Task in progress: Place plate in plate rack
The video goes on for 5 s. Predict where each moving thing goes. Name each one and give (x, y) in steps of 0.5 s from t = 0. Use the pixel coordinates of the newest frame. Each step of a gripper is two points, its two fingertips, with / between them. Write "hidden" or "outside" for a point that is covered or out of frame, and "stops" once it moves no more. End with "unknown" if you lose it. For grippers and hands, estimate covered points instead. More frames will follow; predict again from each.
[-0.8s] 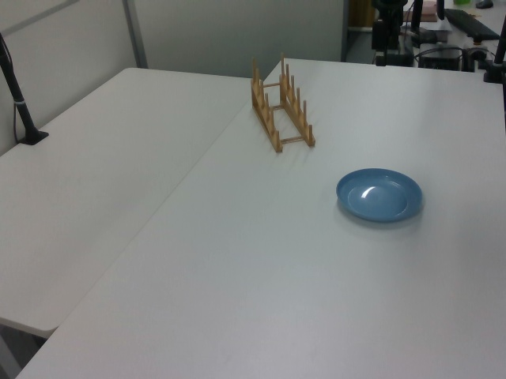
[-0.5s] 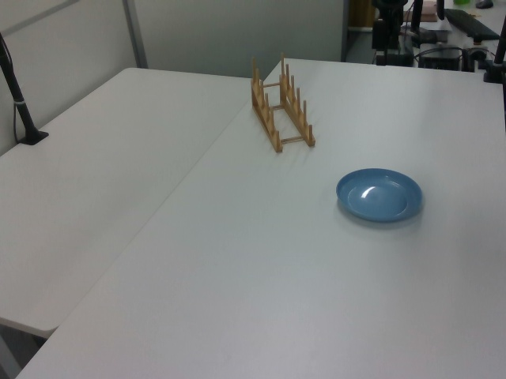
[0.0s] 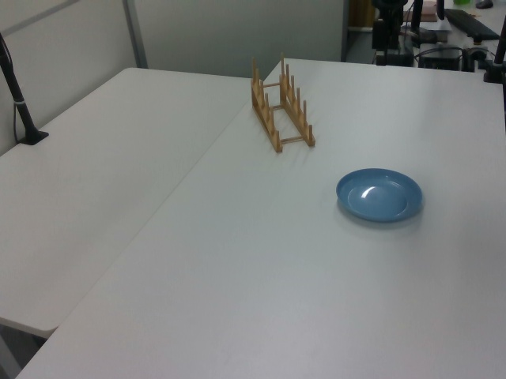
blue plate: (379, 195) (379, 195) (379, 195) (379, 195) (379, 195) (379, 195) (379, 196) (373, 191) (361, 176) (343, 127) (324, 78)
gripper: (392, 49)/(381, 65) (390, 56)/(386, 72) (381, 84)/(386, 100) (368, 124)/(376, 140) (366, 152)/(373, 164) (368, 169)/(371, 174) (367, 172)/(370, 176) (364, 171)/(365, 172) (352, 149)/(352, 150) (341, 99)/(341, 100) (335, 47)/(334, 48)

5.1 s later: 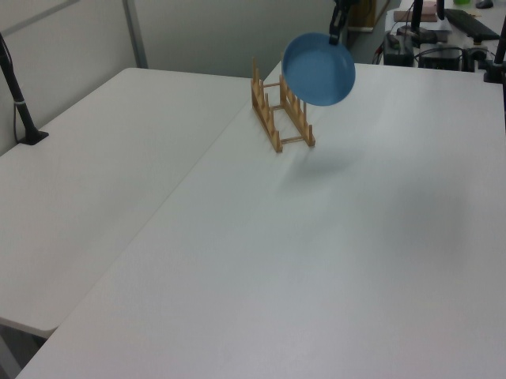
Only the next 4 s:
blue plate: (319, 69) (294, 44) (287, 38) (289, 48) (287, 62) (279, 65) (281, 78) stops
gripper: (333, 40)/(333, 41) (319, 21)/(318, 22) (315, 18)/(314, 19) (316, 27)/(315, 28) (313, 40)/(312, 41) (304, 43)/(303, 44) (301, 50)/(299, 52) (306, 43)/(293, 60) (300, 41)/(278, 56)

